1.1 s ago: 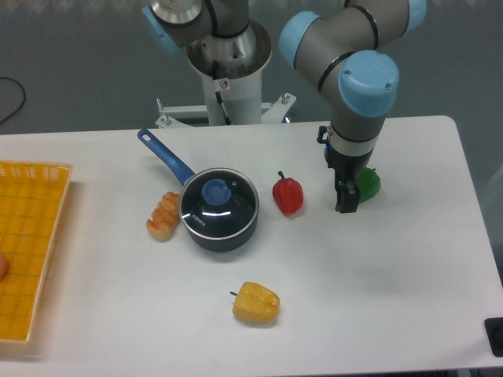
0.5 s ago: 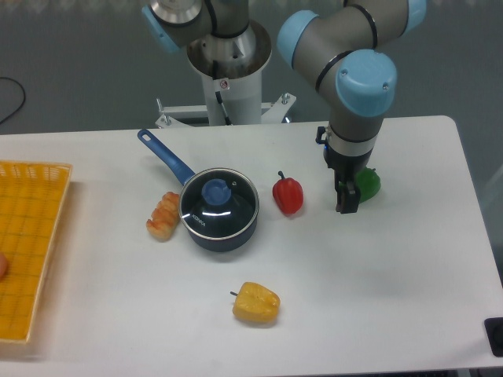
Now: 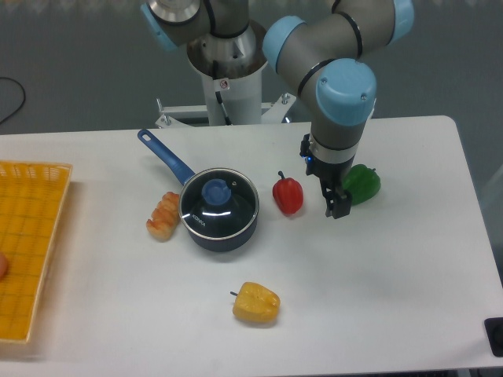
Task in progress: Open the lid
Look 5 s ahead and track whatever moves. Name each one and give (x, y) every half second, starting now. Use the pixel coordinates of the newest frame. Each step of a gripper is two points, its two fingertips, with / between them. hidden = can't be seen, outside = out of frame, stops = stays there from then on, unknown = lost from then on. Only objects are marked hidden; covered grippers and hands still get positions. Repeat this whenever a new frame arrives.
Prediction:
gripper: (331, 213)/(312, 175) (312, 219)/(288, 183) (290, 227)/(264, 193) (254, 223)/(232, 188) (240, 205)/(217, 172) (235, 206)/(213, 173) (231, 214)/(213, 179) (229, 212)/(212, 177) stops

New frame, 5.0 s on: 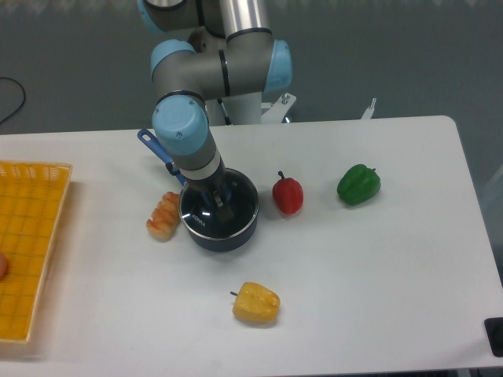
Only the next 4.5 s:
glass lid with blue knob: (219, 203) (219, 203) (219, 203) (219, 204) (220, 206) (221, 206) (226, 213) (242, 221) (261, 228) (279, 236)
gripper: (226, 213)/(210, 180) (226, 211)/(211, 178) (226, 209)/(213, 180) (225, 209)/(214, 184) (225, 207)/(215, 185) (226, 206)/(216, 184) (231, 212)/(220, 189) (249, 221)/(237, 199) (275, 231)/(262, 208) (288, 235)/(275, 212)

